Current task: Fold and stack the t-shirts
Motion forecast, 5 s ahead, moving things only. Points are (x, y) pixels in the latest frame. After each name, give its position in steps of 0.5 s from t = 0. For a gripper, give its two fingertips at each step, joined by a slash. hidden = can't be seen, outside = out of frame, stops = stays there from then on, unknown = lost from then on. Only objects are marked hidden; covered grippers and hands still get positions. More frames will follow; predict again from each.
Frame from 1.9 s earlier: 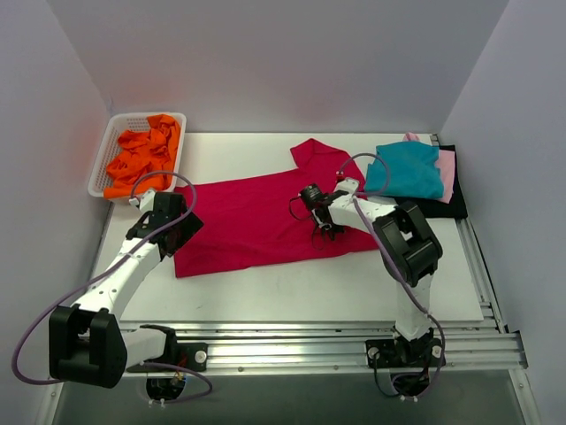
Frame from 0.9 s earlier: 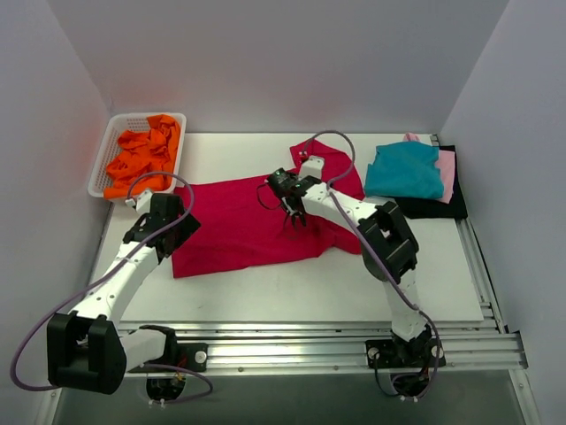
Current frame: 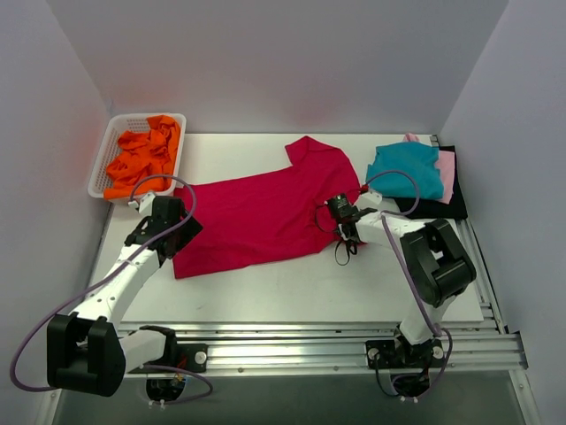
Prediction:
right gripper: (338, 230)/(343, 235) (365, 236)/(370, 240) (367, 225)/(382, 242) (341, 219)/(362, 237) (335, 215)/(356, 234) (336, 217)/(356, 234) (338, 218)/(354, 232) (339, 218)/(350, 228) (337, 195)/(345, 203) (329, 178)/(348, 197) (312, 195)/(335, 216)

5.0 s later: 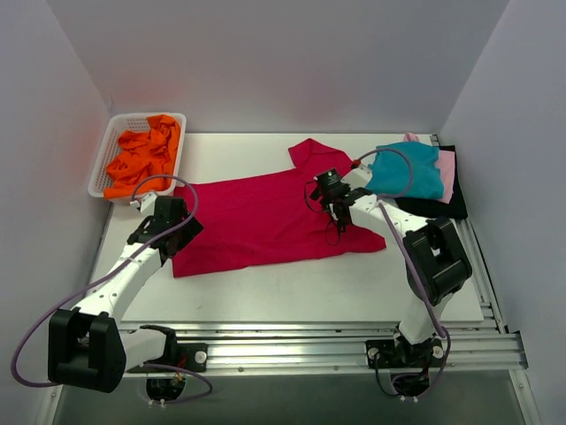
red t-shirt: (276, 215) (276, 215) (276, 215) (276, 215) (276, 215) (276, 215) (275, 215) (278, 223) (283, 233) stops
left gripper: (202, 227)/(175, 253) (202, 227)/(175, 253) (202, 227)/(175, 253) (202, 228)/(176, 254) (203, 228)/(177, 254) (212, 237)/(194, 255) (222, 243)/(213, 253) (225, 247)/(216, 256) (235, 242)/(217, 255) (230, 219)/(206, 238) (222, 210)/(197, 231)
right gripper: (312, 196)/(335, 216) (311, 208)/(331, 225) (316, 215)/(326, 224) (300, 204)/(317, 218) (300, 200)/(321, 219) (319, 220)/(333, 233) (334, 241)/(340, 246) (338, 262)/(344, 266) (324, 248)/(348, 230) (313, 187)/(340, 185) (309, 158)/(335, 169)

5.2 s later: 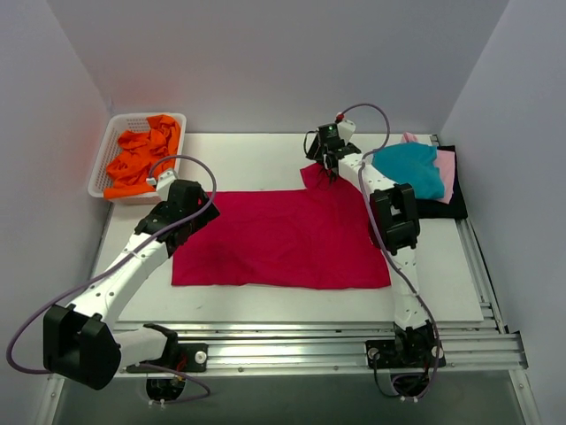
left gripper: (218, 212)/(194, 232) (213, 206)/(187, 227) (207, 194)/(180, 216) (210, 184)/(183, 200) (214, 179)/(188, 193) (217, 176)/(193, 190) (212, 185)/(197, 191) (206, 191)/(200, 193) (200, 189)/(195, 191) (192, 189)/(187, 191) (190, 218)/(184, 220)
right gripper: (309, 157)/(333, 167) (318, 165)/(334, 172) (326, 167)/(337, 173) (329, 169)/(340, 174) (332, 170)/(341, 175) (333, 171)/(341, 175) (333, 171)/(341, 175) (333, 171)/(340, 175) (332, 166)/(339, 170) (329, 165)/(336, 168) (329, 195)/(336, 194)

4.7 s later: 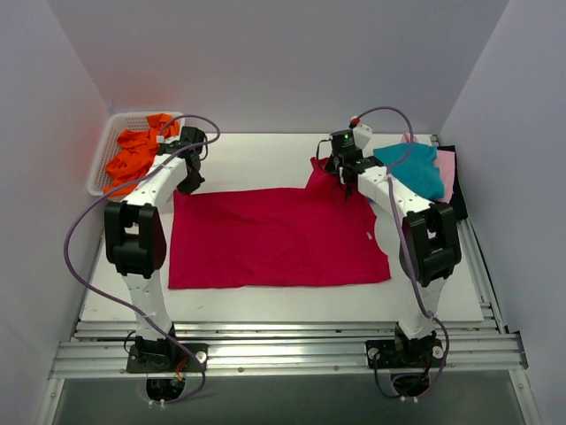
red t-shirt: (281, 233) (282, 252) (283, 252) (279, 250) (259, 235) (241, 219) (236, 215) (236, 215) (234, 214) (264, 225) (291, 227)
left gripper: (188, 192)/(183, 193) (192, 241)/(186, 244) (215, 221)/(183, 241) (222, 220)/(183, 243) (225, 224)/(186, 247) (224, 221)/(186, 245) (224, 220)/(187, 244) (218, 220)/(181, 245) (214, 224)/(177, 249) (219, 228)/(182, 252) (241, 249)/(210, 269)
right gripper: (327, 168)/(333, 172) (330, 220)/(339, 215) (311, 219)/(335, 196) (330, 243)/(336, 240) (303, 215)/(313, 210) (264, 180)/(300, 169) (260, 173)/(316, 163) (238, 249)/(282, 230) (234, 246)/(248, 246) (277, 248)/(292, 251) (305, 250)/(339, 252)

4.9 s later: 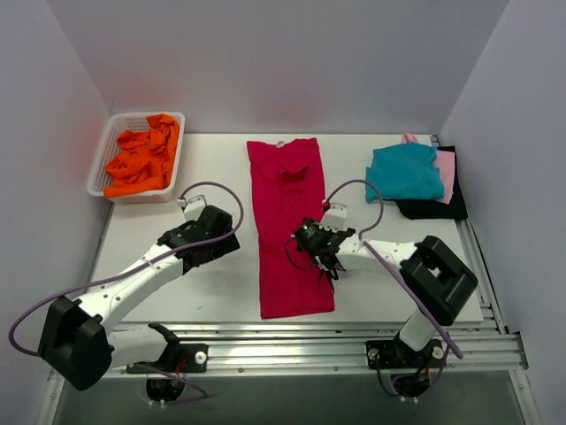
red t-shirt: (291, 227) (291, 227) (291, 227) (291, 227) (290, 234) (287, 233) (287, 217) (287, 210) stops
left gripper: (238, 244)/(203, 263) (255, 271)/(243, 293) (267, 282)/(264, 304) (271, 294)/(268, 307) (265, 312)/(261, 317) (256, 304)/(252, 310) (253, 268)/(249, 274) (259, 222)/(239, 233) (254, 189)/(217, 207) (249, 232)/(213, 248) (260, 241)/(225, 255)
right gripper: (302, 243)/(339, 249) (317, 276)/(338, 264) (320, 289)/(333, 274) (321, 294)/(328, 284) (319, 307)/(325, 302) (315, 296)/(320, 292) (309, 259)/(315, 255) (302, 216)/(315, 213) (310, 189)/(349, 185) (327, 235)/(379, 228) (305, 237)/(335, 237)

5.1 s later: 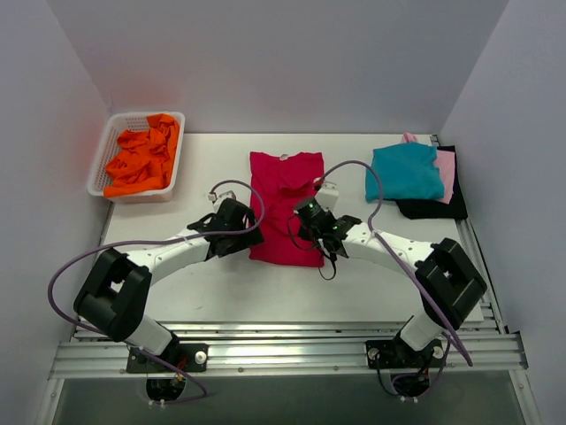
left gripper: (262, 240)/(226, 254) (260, 242)/(239, 251) (254, 244)/(245, 251) (255, 246)/(246, 252) (256, 245)/(248, 251) (262, 241)/(235, 253) (256, 247)/(241, 255) (254, 248)/(246, 254) stops
right gripper: (301, 235)/(327, 236) (286, 250)/(297, 250) (279, 240)/(287, 242) (282, 222)/(290, 223) (273, 179)/(301, 177) (305, 210)/(354, 203) (295, 236)/(320, 235) (284, 237)/(293, 239) (283, 218)/(296, 218) (278, 204)/(320, 194) (307, 256)/(353, 246)

